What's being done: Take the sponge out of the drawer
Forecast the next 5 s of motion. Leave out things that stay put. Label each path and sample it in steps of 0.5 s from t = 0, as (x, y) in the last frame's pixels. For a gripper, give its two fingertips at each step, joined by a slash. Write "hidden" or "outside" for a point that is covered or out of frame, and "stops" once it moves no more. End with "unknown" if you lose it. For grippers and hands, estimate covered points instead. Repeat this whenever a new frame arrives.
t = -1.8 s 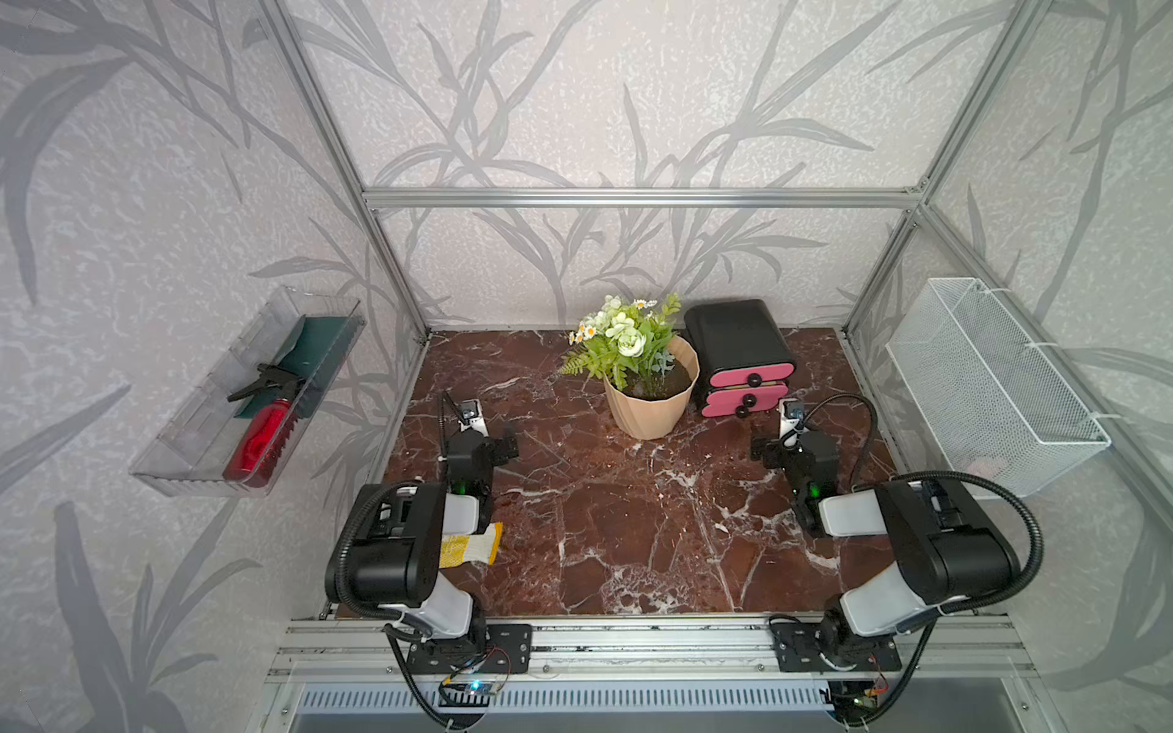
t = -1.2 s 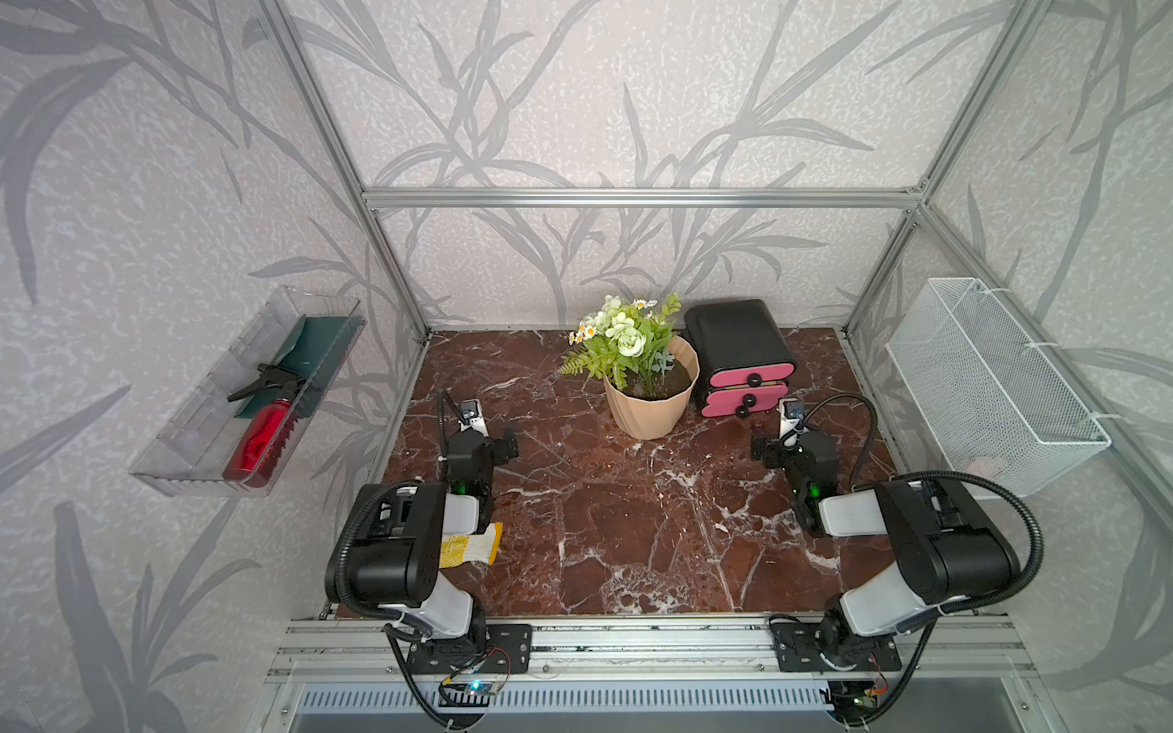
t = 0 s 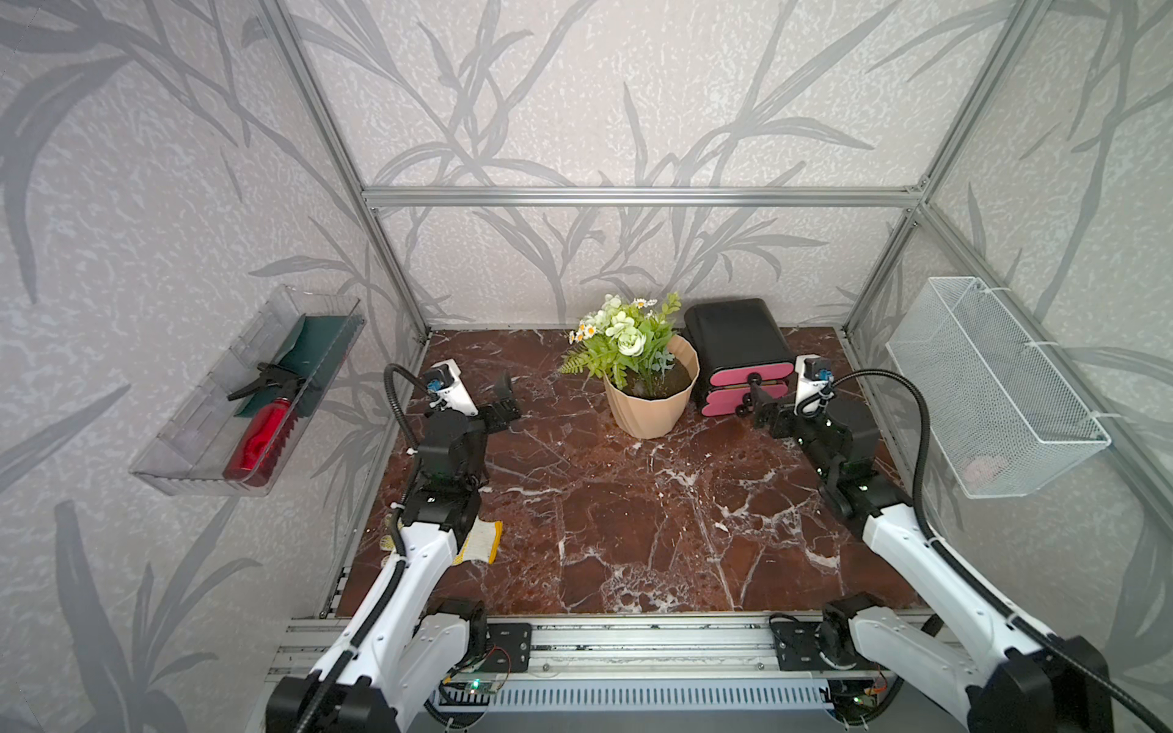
black drawer cabinet: (740, 356) (740, 356) (740, 356) (740, 356) (740, 356) (740, 356) (740, 356) (746, 361) (761, 394) (770, 418) (775, 436)
pink drawer: (746, 363) (746, 363) (746, 363) (746, 363) (746, 363) (746, 363) (746, 363) (751, 370) (768, 406) (778, 432) (784, 452)
robot's left gripper: (460, 386)/(506, 374) (559, 439)/(587, 424) (602, 434)/(621, 424) (580, 396)/(616, 396) (561, 407)/(600, 410) (551, 410)/(593, 409) (543, 416)/(586, 413) (539, 421)/(581, 417) (530, 426)/(570, 423) (539, 433)/(576, 433) (560, 438)/(596, 441)
robot's right gripper: (753, 386)/(800, 381) (709, 462)/(739, 457) (678, 486)/(695, 472) (702, 359)/(750, 345) (703, 286)/(744, 276) (684, 296)/(714, 288) (688, 304)/(716, 296) (698, 316)/(725, 304) (718, 339)/(743, 330) (729, 388)/(763, 379) (795, 390)/(845, 393)

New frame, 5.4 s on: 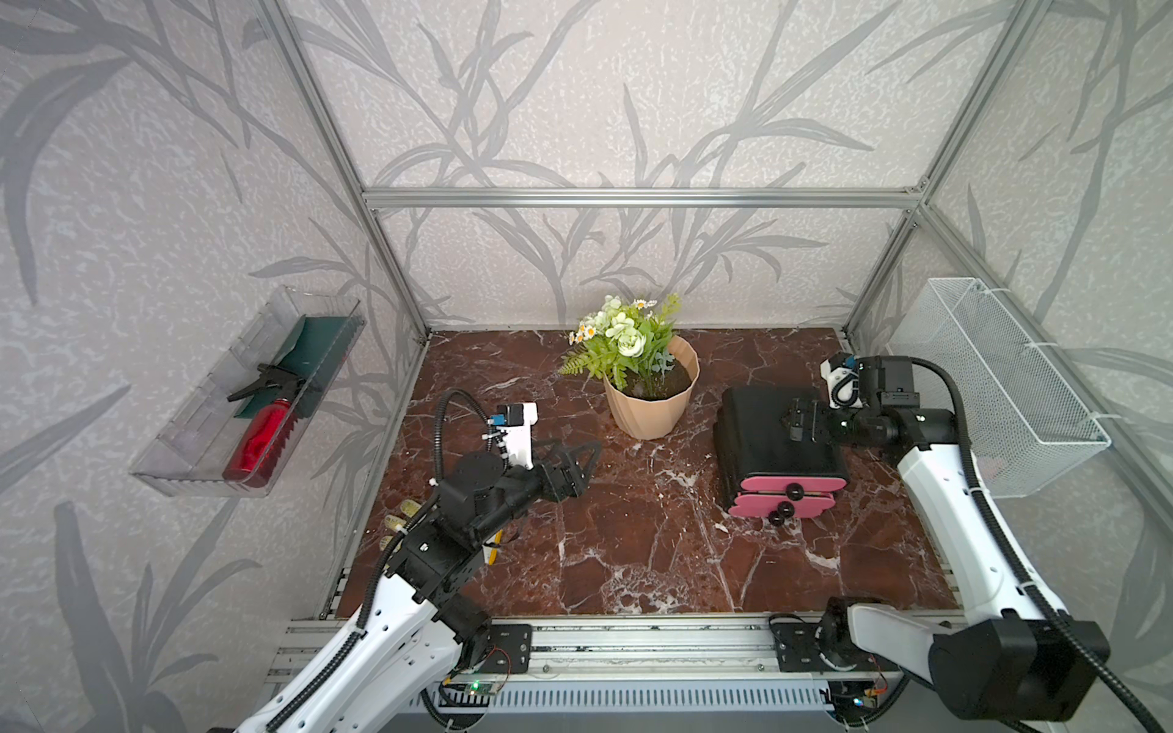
black drawer cabinet: (779, 451) (778, 451) (768, 451) (734, 458) (711, 471) (711, 471) (711, 471) (707, 481) (694, 499) (671, 509) (671, 509)
robot's left gripper: (565, 440)/(600, 446) (567, 440)/(601, 446) (566, 439)/(600, 445) (567, 439)/(601, 444) (568, 439)/(602, 443) (583, 440)/(619, 443) (629, 457)/(661, 460) (656, 467)/(688, 475) (636, 482)/(671, 493) (609, 475)/(649, 482) (593, 466)/(633, 470)
robot's right gripper: (780, 417)/(824, 423) (780, 410)/(825, 415) (761, 389)/(799, 388) (718, 410)/(746, 396) (713, 411)/(746, 393) (748, 447)/(787, 453) (733, 459)/(767, 463) (725, 463)/(761, 464) (697, 474)/(732, 469) (682, 478)/(721, 470) (725, 531)/(758, 511)

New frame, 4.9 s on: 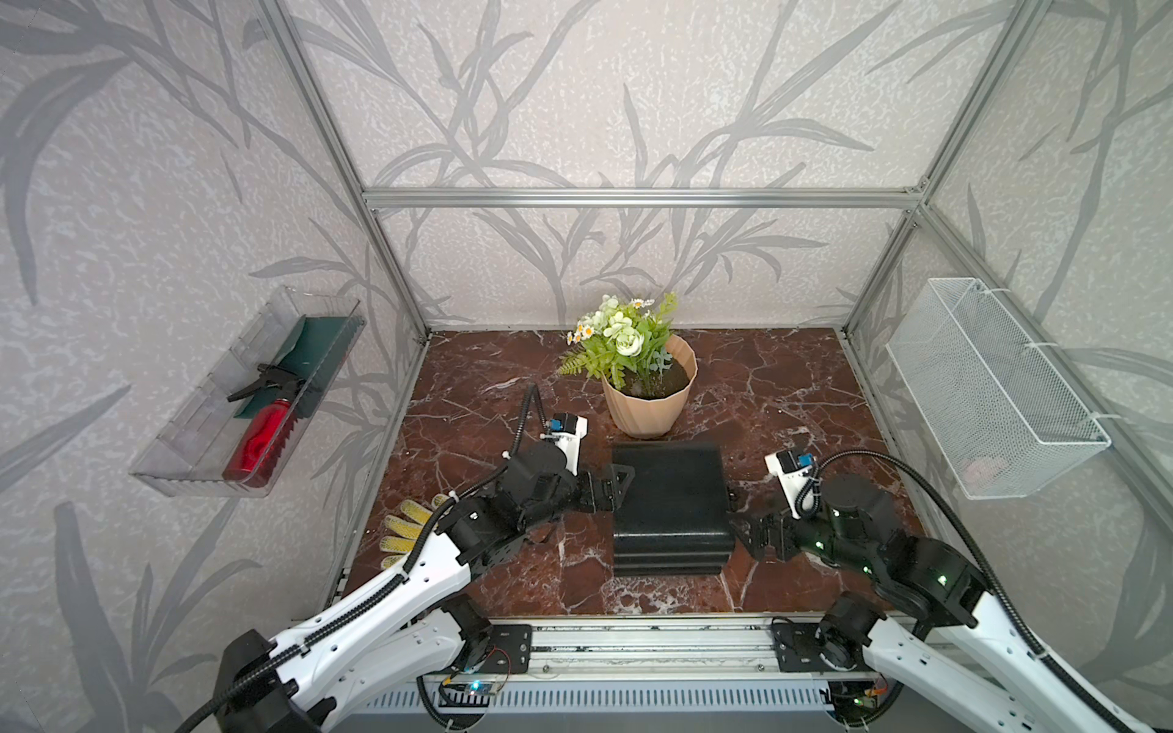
black drawer cabinet: (671, 509) (670, 509) (667, 506) (629, 486) (606, 470) (591, 456) (589, 442) stops
potted flower plant: (636, 366) (636, 366) (636, 366) (636, 366) (636, 364) (636, 358) (635, 346) stops
robot's left gripper: (593, 467)/(633, 471) (605, 457)/(644, 462) (602, 458)/(642, 460) (579, 451)/(617, 447) (551, 445)/(590, 438) (543, 441)/(582, 433) (539, 438)/(579, 430) (537, 439)/(577, 431) (534, 382)/(574, 369) (538, 334)/(572, 311) (546, 333)/(580, 311)
robot's right gripper: (724, 520)/(758, 501) (722, 565)/(752, 546) (688, 562)/(715, 538) (650, 538)/(680, 511) (615, 511)/(645, 480) (612, 491)/(639, 463) (608, 478)/(635, 453) (611, 468)/(637, 443) (636, 458)/(663, 429) (656, 457)/(691, 434) (652, 455)/(687, 434)

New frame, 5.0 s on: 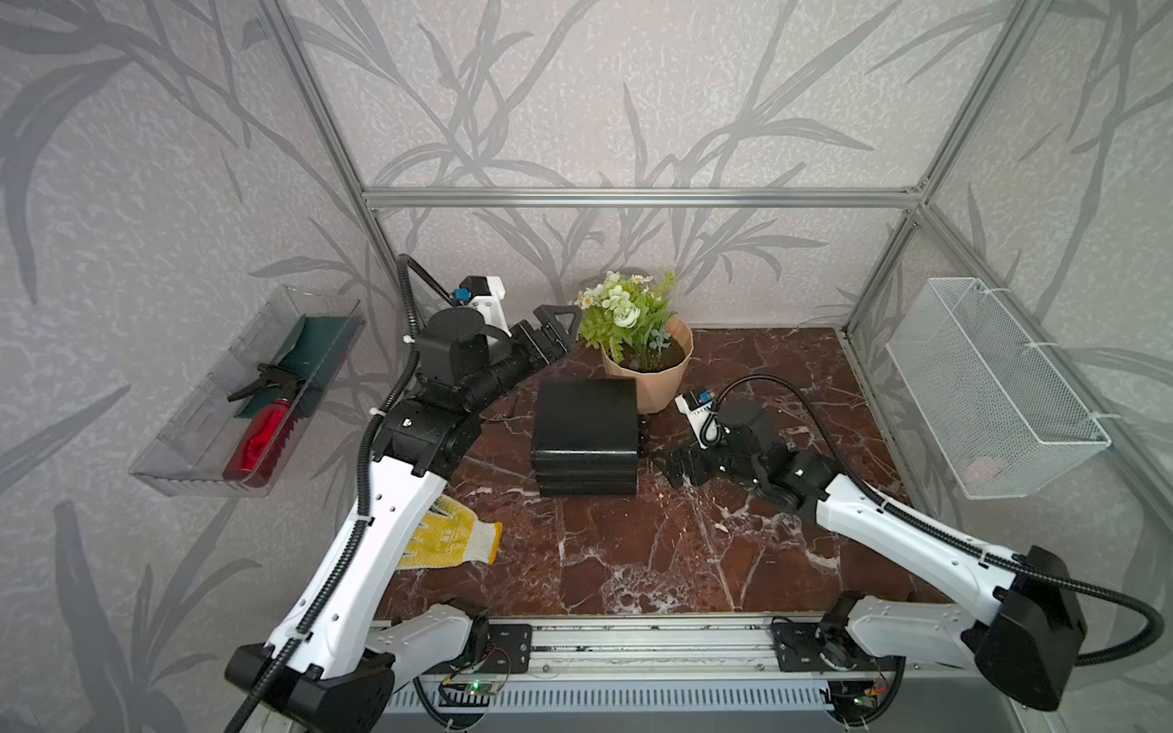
pink drawer: hidden hidden hidden hidden hidden hidden (630, 422) (662, 425) stops
robot's left gripper: (546, 334)/(580, 311) (541, 361)/(580, 350) (558, 387)/(595, 379) (576, 412)/(615, 407) (578, 422)/(617, 416) stops
robot's right gripper: (652, 456)/(687, 434) (663, 426)/(700, 416) (676, 412)/(707, 411) (653, 415)/(667, 419) (640, 419)/(646, 422) (638, 420)/(641, 422) (684, 417)/(687, 420) (707, 415)/(717, 422) (686, 413)/(708, 411) (654, 434)/(671, 431) (650, 429)/(658, 428)

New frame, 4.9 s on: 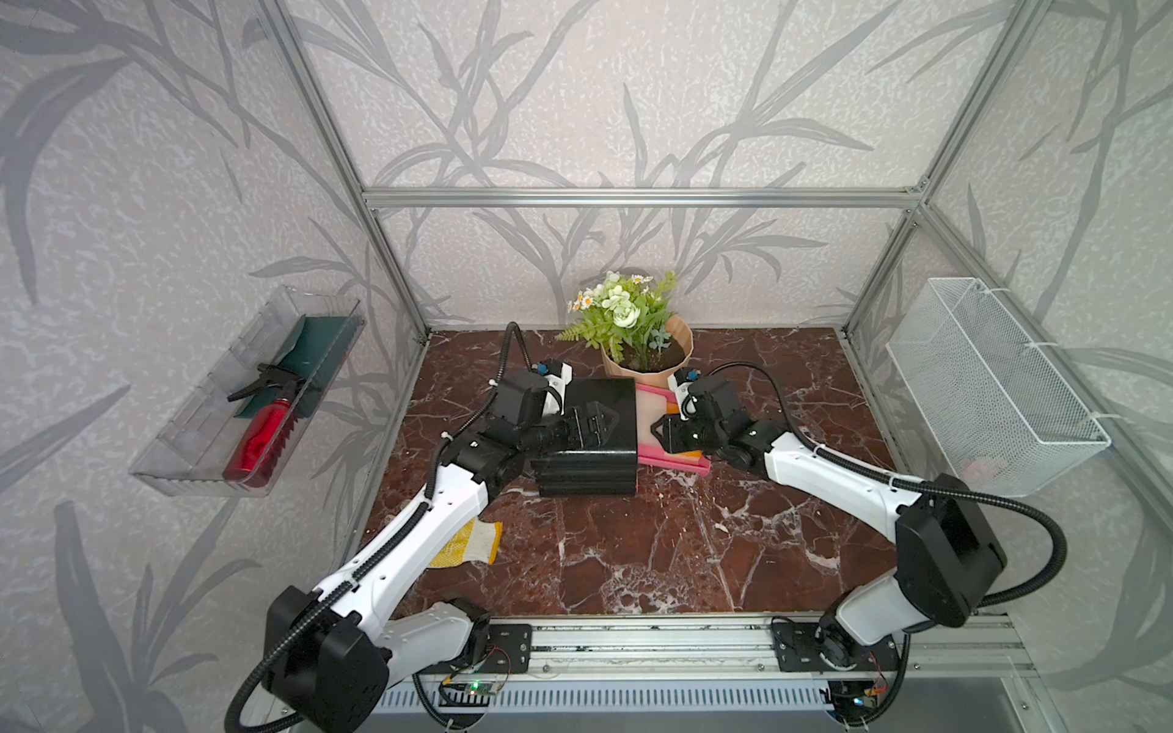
beige sponge: (649, 420) (647, 418) (669, 385) (662, 415) (658, 426) (653, 429) (663, 447) (685, 465) (698, 454) (693, 479) (691, 511)
robot's left gripper: (581, 423)/(617, 417) (579, 424)/(616, 418) (583, 397)/(622, 400) (603, 399)/(635, 407) (622, 413)/(644, 421) (636, 417)/(636, 417) (638, 431)/(638, 431) (661, 460)/(661, 460) (680, 455)/(680, 455) (666, 479)/(667, 479) (664, 510)/(665, 510)
robot's right gripper: (650, 430)/(661, 428) (652, 425)/(652, 425) (683, 391)/(683, 391) (676, 419)/(676, 419) (670, 425)/(670, 425) (667, 426)/(667, 426) (694, 417)/(722, 395) (740, 451)/(772, 442) (758, 479)/(793, 471) stops

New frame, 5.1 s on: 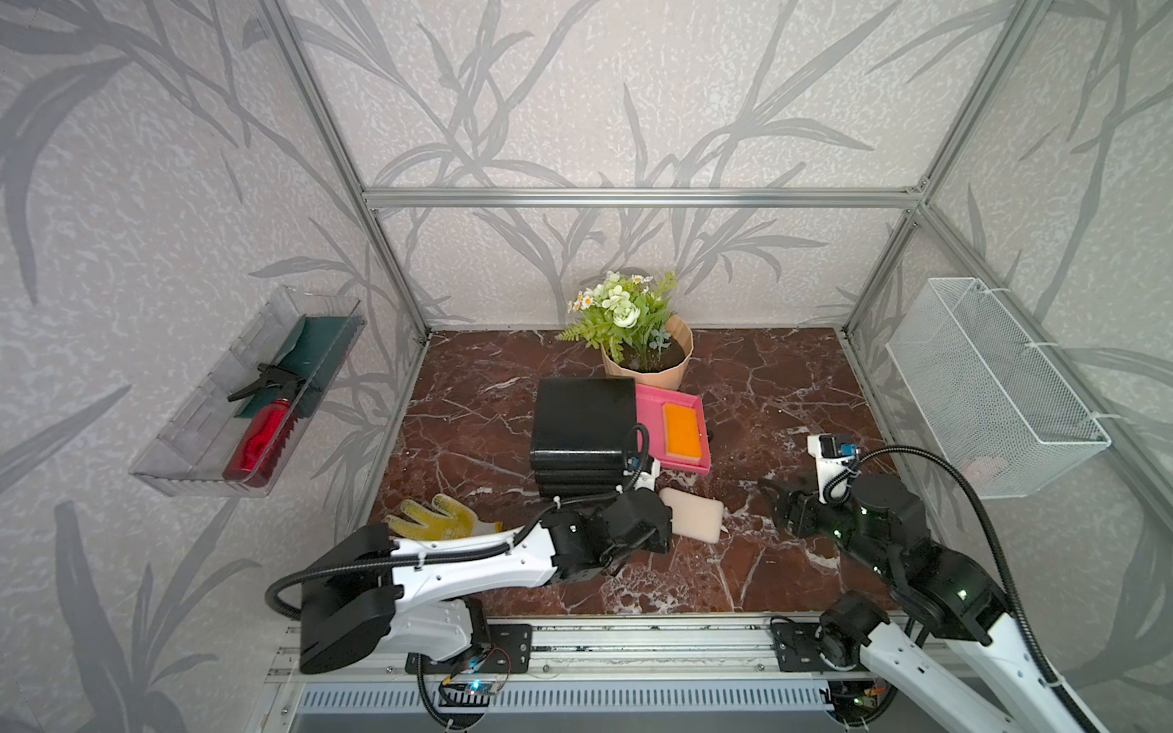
beige sponge: (691, 515) (735, 519) stops
orange sponge: (682, 432) (682, 432) (682, 432) (682, 432) (682, 432) (682, 432) (681, 432) (680, 431) (680, 431) (681, 419) (682, 405)
robot's left gripper: (672, 514)/(672, 514) (717, 518)/(717, 518) (714, 513)/(717, 513) (707, 509)/(728, 509) (683, 503)/(732, 514) (588, 499)/(632, 506) (580, 499)/(625, 506) (577, 498)/(622, 505) (577, 499)/(622, 505) (578, 500)/(623, 508) (589, 484)/(635, 495)
robot's right gripper: (758, 482)/(792, 475) (766, 495)/(799, 487) (768, 496)/(802, 490) (768, 496)/(803, 490) (750, 469)/(787, 462) (675, 437)/(707, 425) (656, 433)/(682, 423) (662, 435)/(675, 431) (664, 433)/(668, 432) (669, 428)/(669, 428) (690, 447)/(690, 447)

